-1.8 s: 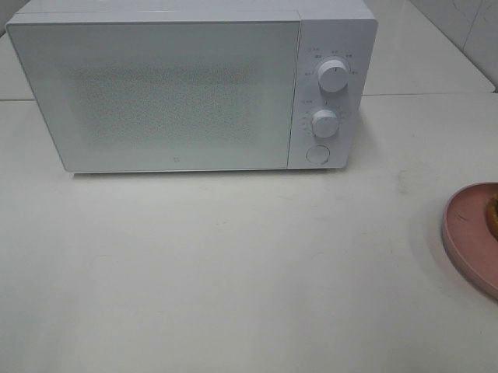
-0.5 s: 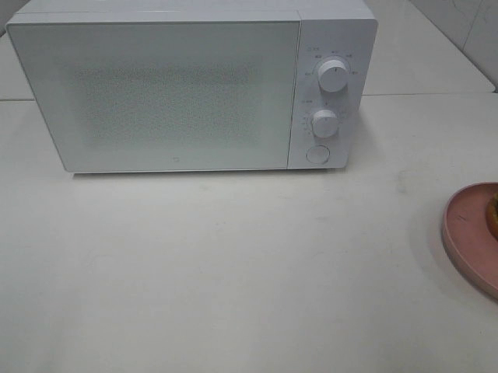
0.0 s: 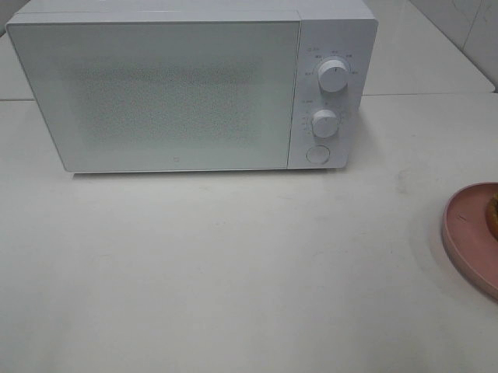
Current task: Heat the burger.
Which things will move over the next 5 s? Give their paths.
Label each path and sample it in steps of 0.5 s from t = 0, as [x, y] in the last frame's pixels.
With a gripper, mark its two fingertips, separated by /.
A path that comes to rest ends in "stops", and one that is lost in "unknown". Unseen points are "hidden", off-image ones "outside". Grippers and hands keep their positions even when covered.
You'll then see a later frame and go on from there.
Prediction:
black robot gripper: outside outside [465, 45]/[470, 40] [447, 61]/[454, 57] [425, 88]/[433, 84] [390, 114]/[398, 111] [352, 142]/[359, 140] [334, 154]/[341, 152] [336, 160]/[341, 157] [346, 171]/[347, 167] [354, 181]/[353, 175]

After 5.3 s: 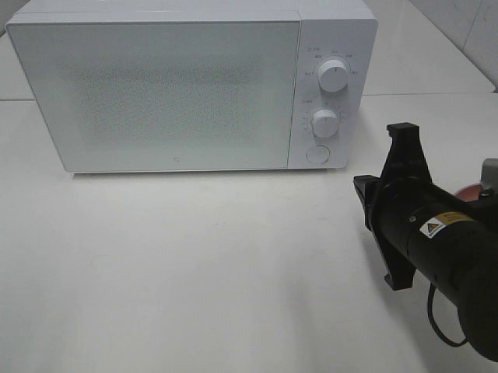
white microwave door: [165, 96] [165, 96] [165, 96] [165, 96] [165, 96] [165, 96] [165, 96] [155, 122] [121, 156] [107, 166] [107, 166]
black robot gripper: [358, 185]/[356, 179] [345, 175]/[343, 169] [337, 170]/[336, 164] [329, 164]/[328, 159] [321, 159]/[321, 154] [317, 158]/[317, 152] [317, 158]/[317, 152] [315, 157]/[315, 152] [315, 157]/[315, 152] [318, 153]/[318, 148] [321, 162]/[321, 156]

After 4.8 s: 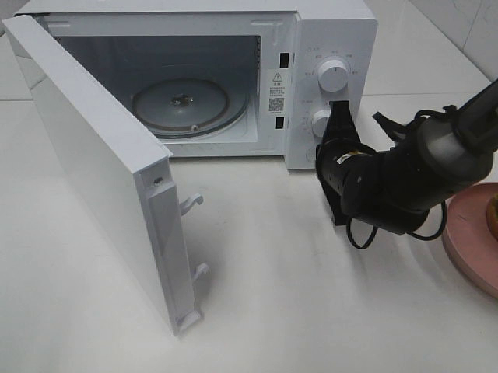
black robot gripper: [321, 153]/[321, 148] [323, 175]/[321, 170] [324, 199]/[326, 193] [357, 232]/[364, 226] [440, 265]/[446, 249] [467, 251]/[474, 228] [454, 257]/[480, 242] [432, 269]/[463, 254] [431, 275]/[458, 259] [433, 276]/[458, 259] [442, 274]/[460, 259]

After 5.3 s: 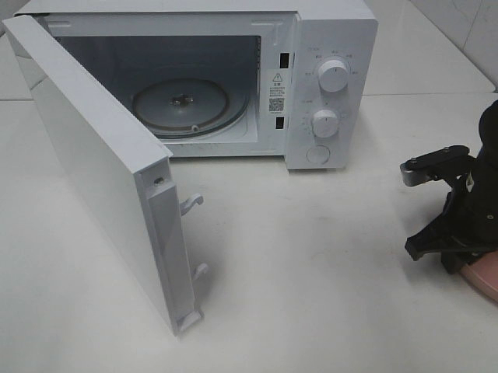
pink plate: [496, 242] [496, 242] [496, 239] hidden hidden [496, 221] [478, 222] [447, 224] [415, 225] [385, 228] [358, 220]
burger: hidden hidden hidden hidden hidden hidden hidden hidden [382, 176] [346, 183] [313, 182]
black robot gripper: [451, 270]/[461, 260] [463, 271]/[471, 262] [481, 262]/[486, 254] [495, 260]/[496, 252] outside outside outside outside [469, 221]/[465, 194] [439, 216]/[432, 194] [411, 204]/[403, 185]

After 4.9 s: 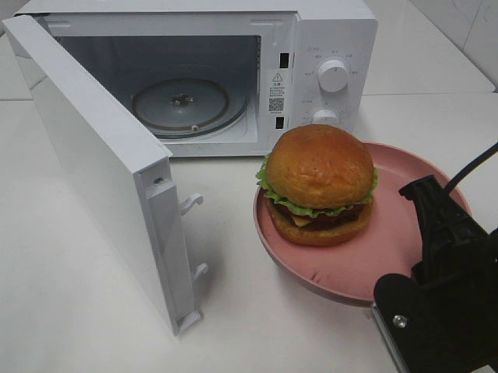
pink plate: [363, 224] [342, 203] [314, 195] [286, 186] [267, 164] [240, 146] [222, 132] [207, 124] [194, 117] [183, 110] [180, 103]
burger: [318, 185] [303, 169] [278, 163] [253, 157] [238, 137] [212, 122] [196, 109] [182, 101] [168, 95] [156, 88] [156, 83]
black robot gripper: [415, 208]/[407, 189] [402, 186]/[395, 167] [372, 174]/[365, 157] [342, 162]/[335, 146] [319, 133]/[312, 117] [289, 110]/[282, 95] [268, 92]/[262, 78] [251, 84]/[245, 70] [235, 77]/[228, 64] [221, 72]/[214, 59] [213, 69]/[207, 56]

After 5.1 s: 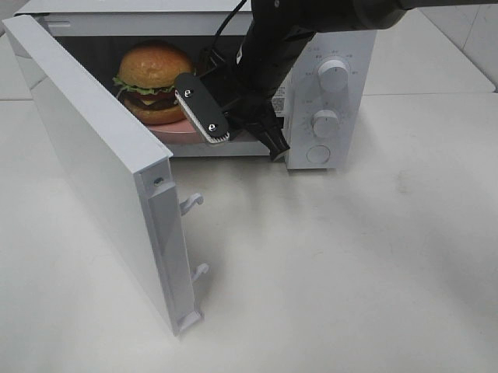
burger: [156, 82] [156, 76] [159, 74] [163, 74] stops
black robot gripper: [212, 68]/[205, 56] [206, 67]/[200, 55] [204, 69]/[197, 57] [203, 74]/[197, 57] [204, 94]/[198, 52] [207, 120]/[201, 45] [212, 140]/[212, 43] [220, 146]/[227, 40] [230, 150]/[243, 37] [252, 156]/[269, 32] [265, 160]/[285, 30]

